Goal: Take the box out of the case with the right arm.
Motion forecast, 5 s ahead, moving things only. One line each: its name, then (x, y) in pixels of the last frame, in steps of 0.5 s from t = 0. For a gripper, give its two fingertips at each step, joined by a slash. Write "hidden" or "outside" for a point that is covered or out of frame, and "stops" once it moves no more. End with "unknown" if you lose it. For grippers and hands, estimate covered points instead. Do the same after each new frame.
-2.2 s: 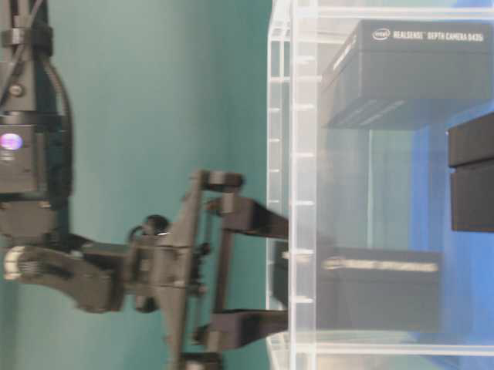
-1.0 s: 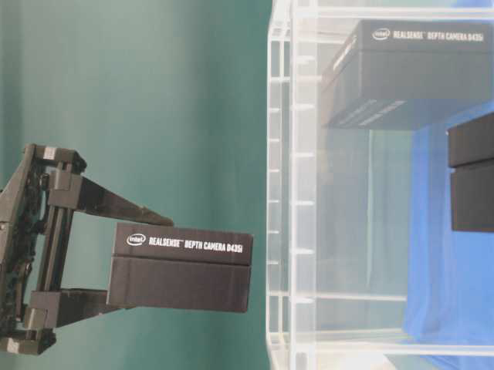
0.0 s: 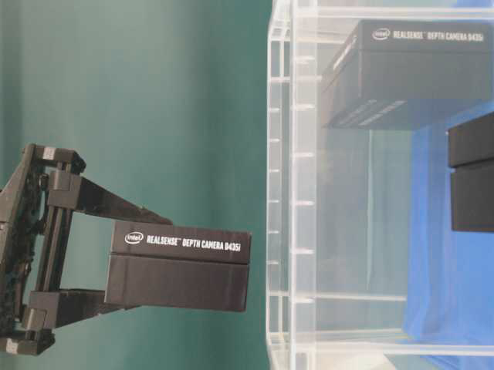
black RealSense camera box: (178, 265) (178, 269) (178, 273) (162, 315) (142, 338) (142, 340) (155, 344) (316, 352) (437, 348) (466, 350) (468, 350)
robot's right gripper: (150, 295)/(160, 225) (149, 298)/(160, 229) (147, 302)/(158, 231) (128, 337)/(144, 250) outside/(107, 264) outside/(107, 265) outside/(108, 265) outside/(221, 282) outside/(427, 302) outside outside

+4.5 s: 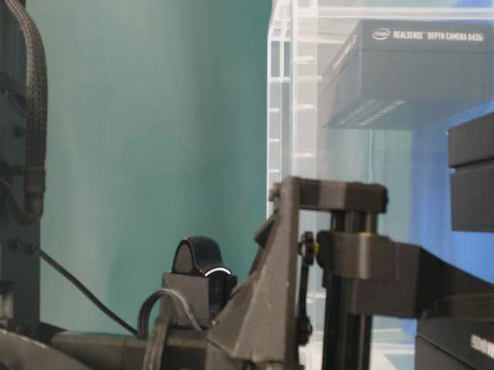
black RealSense camera box: (468, 350) (468, 350) (470, 349) (477, 347) stops
robot's right gripper: outside outside outside outside outside/(439, 284) outside/(334, 268) (257, 345)/(267, 190) (230, 81)/outside outside outside outside

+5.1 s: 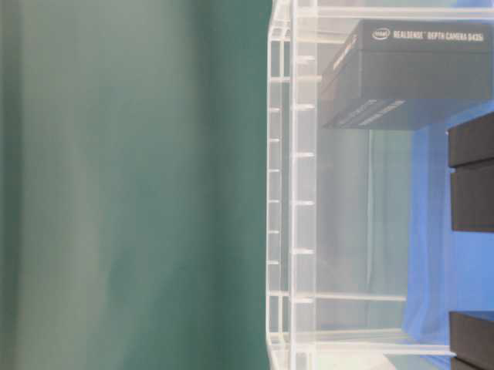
robot's right gripper: outside outside outside outside (241, 33)/outside (247, 131)/(255, 53) (248, 130)/(256, 51) (250, 126)/(256, 46) stops

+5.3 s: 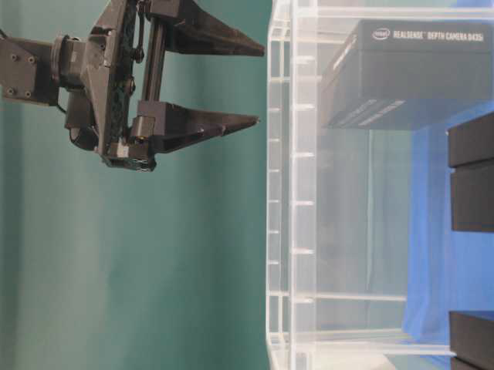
black RealSense camera box: (404, 76) (404, 76) (405, 78) (405, 78) (404, 75) (403, 74) (368, 75) (276, 75) (185, 76) (174, 74) (173, 74)
robot's right gripper: (250, 126)/(257, 46) (294, 133)/(298, 42) (345, 129)/(347, 38) (358, 136)/(363, 45) (360, 118)/(363, 54) (360, 118)/(362, 54) (338, 119)/(338, 55) (240, 121)/(241, 56) (150, 117)/(152, 52) (143, 116)/(144, 51) (142, 116)/(143, 50)

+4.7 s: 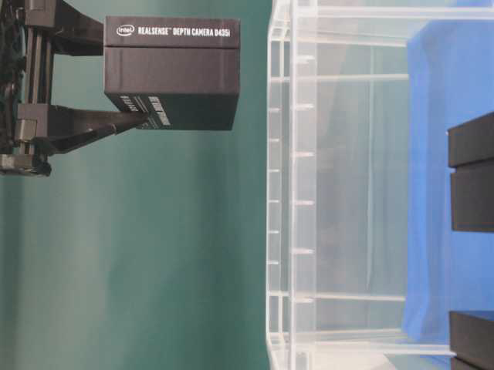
black RealSense camera box: (174, 74) (173, 73) (173, 73) (173, 73) (164, 58) (152, 41) (130, 15) (125, 4) (258, 2) (395, 0) (456, 2)
robot's right gripper: (142, 116)/(143, 50) (142, 115)/(143, 50) (141, 115)/(143, 50) (141, 116)/(143, 50) (138, 117)/(140, 49) (117, 88)/(117, 1) (43, 7)/outside outside outside outside outside

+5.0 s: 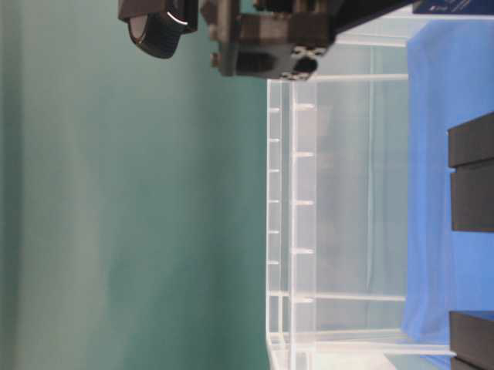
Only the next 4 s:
black RealSense camera box: (459, 2) (462, 4) (471, 3) (479, 2) stops

